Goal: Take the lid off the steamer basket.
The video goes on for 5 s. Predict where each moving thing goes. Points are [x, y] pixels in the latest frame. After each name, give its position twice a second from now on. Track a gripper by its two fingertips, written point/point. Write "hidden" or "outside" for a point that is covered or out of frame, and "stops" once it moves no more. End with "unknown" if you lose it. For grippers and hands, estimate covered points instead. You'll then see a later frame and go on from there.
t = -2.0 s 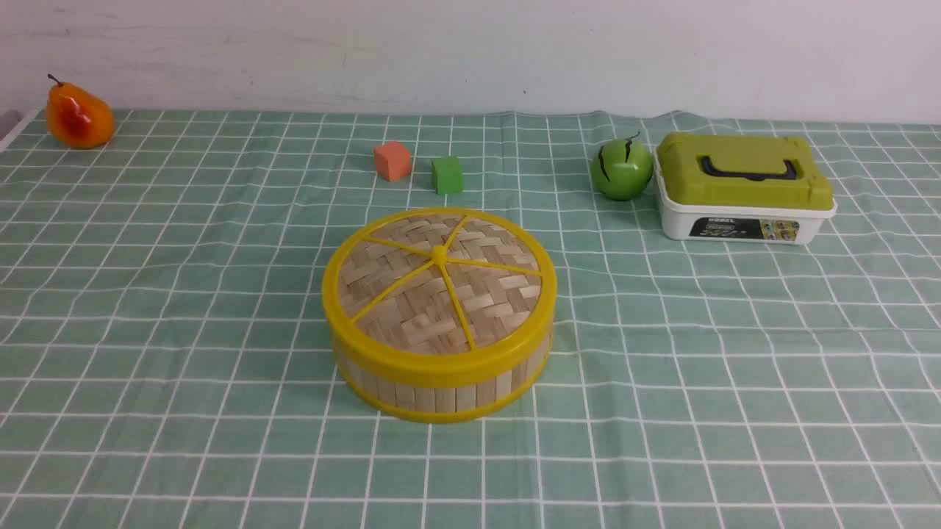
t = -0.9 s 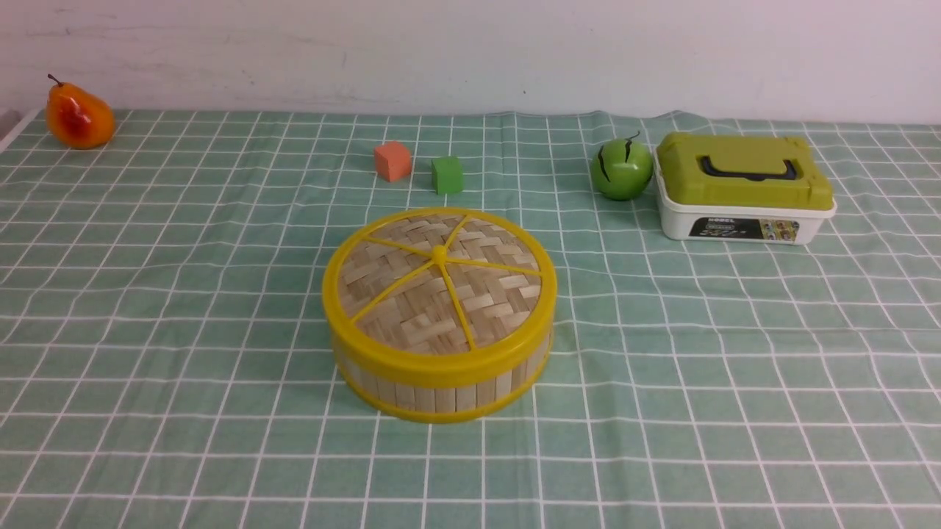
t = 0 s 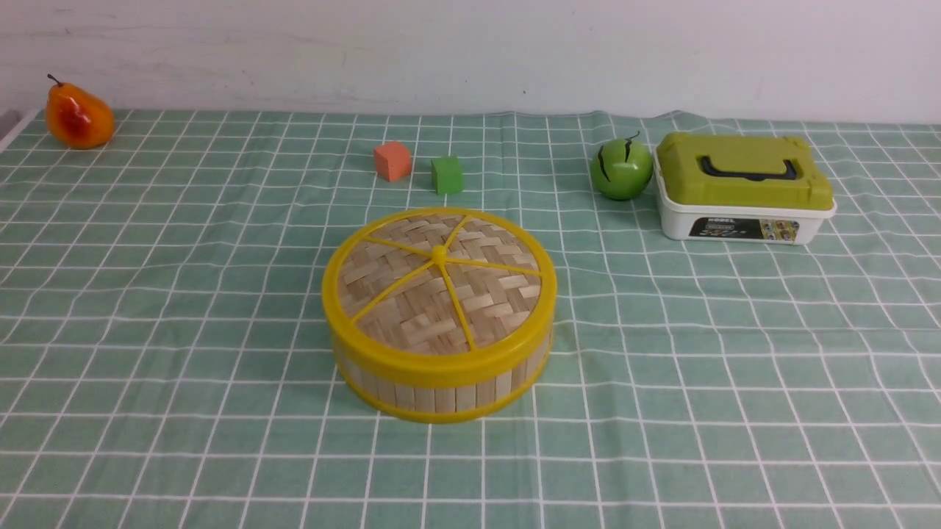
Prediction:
yellow-rimmed woven steamer lid: [440, 291] [440, 291] [440, 291] [440, 291] [440, 291] [440, 291] [440, 291] [440, 291] [440, 291] [409, 241] [339, 262]
robot's left gripper: outside outside outside [162, 265]/[162, 265] [389, 219]/[389, 219] [406, 234]/[448, 241] [421, 246]/[463, 254] [420, 257]/[459, 266] [431, 255]/[444, 258] [405, 188]/[420, 191] [190, 105]/[210, 108]

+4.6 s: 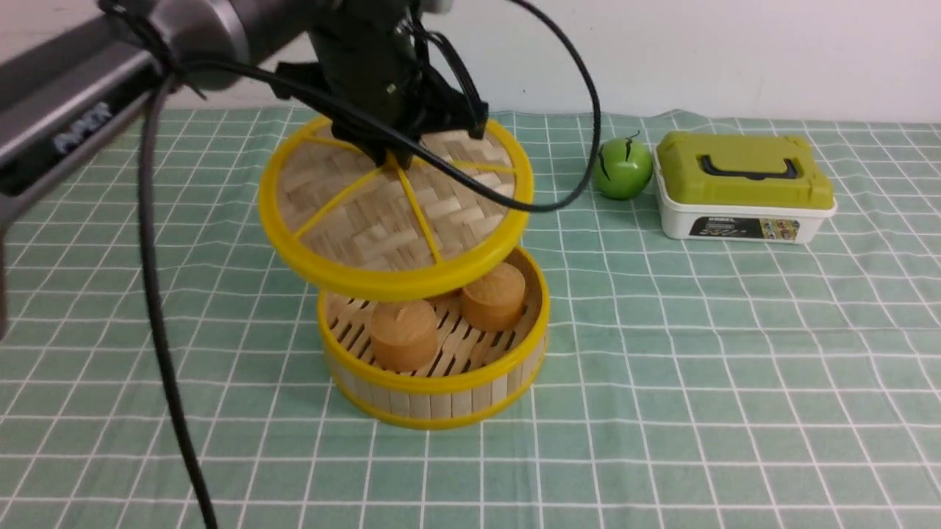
yellow-rimmed woven steamer lid: [396, 204] [325, 277] [255, 349] [198, 407] stops
robot's left gripper: [386, 146]/[401, 149] [119, 193]/[140, 195] [161, 364]/[177, 363] [167, 355]/[219, 353] [47, 298]/[48, 298] [41, 472]/[41, 472] [65, 460]/[65, 460] [51, 488]/[51, 488] outside outside outside

